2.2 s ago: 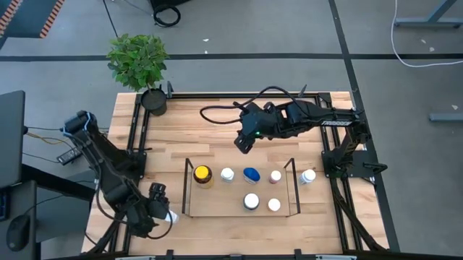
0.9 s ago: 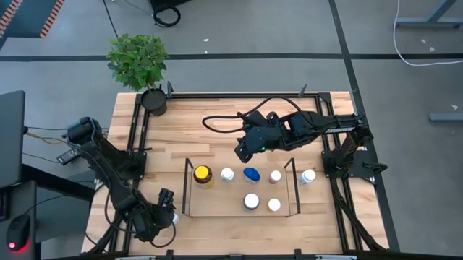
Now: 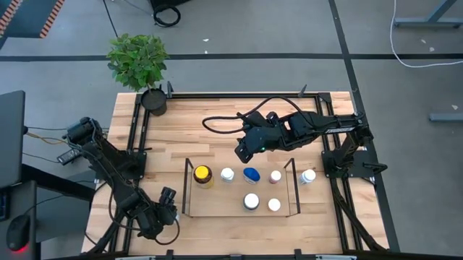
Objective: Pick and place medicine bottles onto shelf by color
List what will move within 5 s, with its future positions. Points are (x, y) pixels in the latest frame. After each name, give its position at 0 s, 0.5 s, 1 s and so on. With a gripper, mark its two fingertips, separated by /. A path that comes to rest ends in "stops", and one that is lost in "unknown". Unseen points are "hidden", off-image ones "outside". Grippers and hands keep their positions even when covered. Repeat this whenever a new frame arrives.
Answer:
small white square bottle: (171, 217) (171, 222) (171, 237) (186, 232) (210, 210) hidden hidden hidden hidden hidden (224, 203)
robot's left gripper: (175, 211)/(170, 223) (171, 215)/(167, 225) (172, 229)/(168, 239) (181, 235)/(178, 247) (214, 198)/(213, 209) (224, 193)/(223, 203) (226, 197)/(226, 207) (226, 197)/(225, 208) (226, 195)/(225, 209) (228, 193)/(228, 210) (229, 183)/(227, 202)
robot's right gripper: (238, 140)/(248, 130) (238, 140)/(248, 130) (238, 140)/(247, 129) (240, 142)/(246, 128) (256, 128)/(264, 116) (270, 117)/(280, 106) (271, 117)/(281, 106) (271, 118)/(280, 107) (271, 118)/(281, 108) (272, 119)/(282, 109) (272, 137)/(282, 129)

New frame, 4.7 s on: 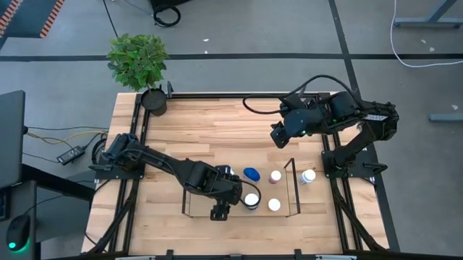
robot's left gripper: (230, 189)/(229, 207) (231, 178)/(230, 198) (230, 161)/(230, 180) (227, 153)/(228, 171) (225, 153)/(227, 171) (223, 153)/(225, 171) (221, 153)/(224, 171) (221, 153)/(224, 171) (221, 153)/(224, 171) (220, 152)/(223, 170) (226, 144)/(230, 162)
robot's right gripper: (272, 125)/(282, 116) (275, 146)/(283, 136) (302, 147)/(311, 139) (312, 169)/(321, 162) (312, 180)/(315, 167) (308, 181)/(311, 168) (306, 183)/(309, 167) (308, 183)/(311, 169) (308, 181)/(311, 170) (311, 183)/(313, 174) (316, 180)/(319, 170)

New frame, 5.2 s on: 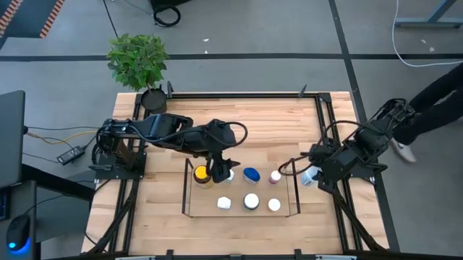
white bottle with light blue label: (311, 176) (279, 173) (251, 170) (242, 167) (242, 168) (240, 167) (235, 162) (229, 157) (221, 157) (206, 172) (202, 176)
robot's left gripper: (234, 145)/(239, 163) (235, 148)/(238, 165) (231, 157)/(233, 176) (240, 156)/(242, 175) (245, 159)/(247, 178) (241, 159)/(244, 178) (242, 162)/(244, 175) (234, 159)/(237, 171) (220, 149)/(225, 162) (210, 172)/(211, 184) (206, 173)/(206, 184)
robot's right gripper: (314, 179)/(316, 169) (286, 177)/(287, 164) (257, 174)/(259, 161) (246, 174)/(249, 161) (243, 174)/(246, 161) (244, 174)/(247, 161) (245, 174)/(248, 161) (246, 173)/(250, 159) (248, 167)/(252, 152) (244, 164)/(249, 149) (217, 174)/(222, 159)

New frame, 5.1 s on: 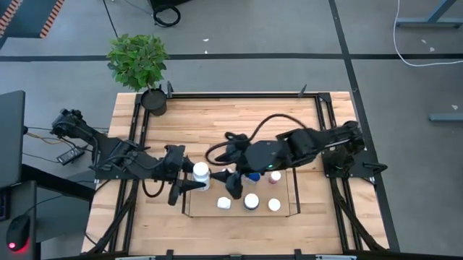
white bottle with light blue label: (201, 176) (201, 177) (202, 177) (202, 178) (202, 178) (202, 177) (202, 176) (199, 172) (193, 166) (189, 162) (195, 171)
robot's left gripper: (207, 172)/(206, 184) (206, 174)/(205, 185) (206, 174)/(205, 186) (206, 174)/(205, 186) (207, 173)/(205, 186) (207, 173)/(206, 186) (207, 173)/(206, 186) (204, 171)/(203, 185) (195, 162)/(192, 176) (194, 161)/(191, 175) (180, 153)/(177, 170)
robot's right gripper: (212, 175)/(217, 160) (200, 175)/(205, 160) (198, 180)/(205, 161) (197, 180)/(204, 160) (198, 181)/(204, 162) (198, 176)/(203, 161) (198, 175)/(202, 163) (197, 174)/(201, 162) (196, 169)/(199, 157) (194, 165)/(198, 153) (198, 166)/(201, 154)

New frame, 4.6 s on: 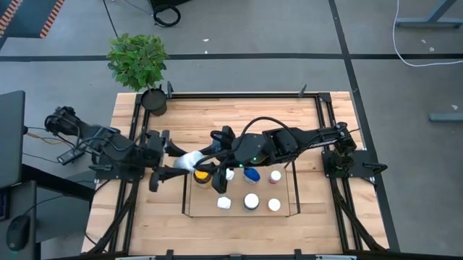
white bottle with light blue label: (189, 162) (196, 173) (203, 185) (206, 192) (205, 197) (205, 199) (205, 200) (205, 198) (205, 200) stops
robot's left gripper: (191, 159)/(189, 174) (178, 151)/(174, 167) (172, 140)/(170, 155) (171, 139)/(170, 157) (171, 139)/(170, 158) (171, 140)/(170, 157) (178, 145)/(179, 163) (187, 152)/(188, 169) stops
robot's right gripper: (195, 165)/(198, 153) (200, 173)/(202, 160) (209, 189)/(211, 177) (211, 195)/(213, 183) (206, 197)/(207, 186) (206, 202)/(206, 191) (207, 204)/(207, 193) (207, 200)/(207, 189) (206, 204)/(205, 193) stops

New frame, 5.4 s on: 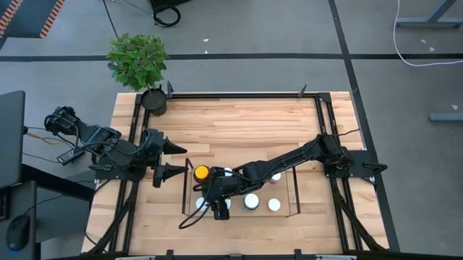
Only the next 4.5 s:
robot's left gripper: (187, 152)/(188, 169) (187, 152)/(188, 169) (182, 149)/(182, 164) (159, 142)/(159, 143) (154, 142)/(154, 143) (146, 135)/(146, 135) (141, 138)/(141, 138) (150, 139)/(150, 139) (164, 143)/(164, 143) (170, 142)/(170, 142)
robot's right gripper: (206, 206)/(205, 192) (205, 203)/(206, 190) (212, 186)/(214, 174) (220, 168)/(222, 163) (230, 163)/(232, 161) (236, 158)/(238, 155) (237, 163)/(238, 161) (242, 181)/(243, 179) (245, 182)/(246, 179) (259, 161)/(260, 159)

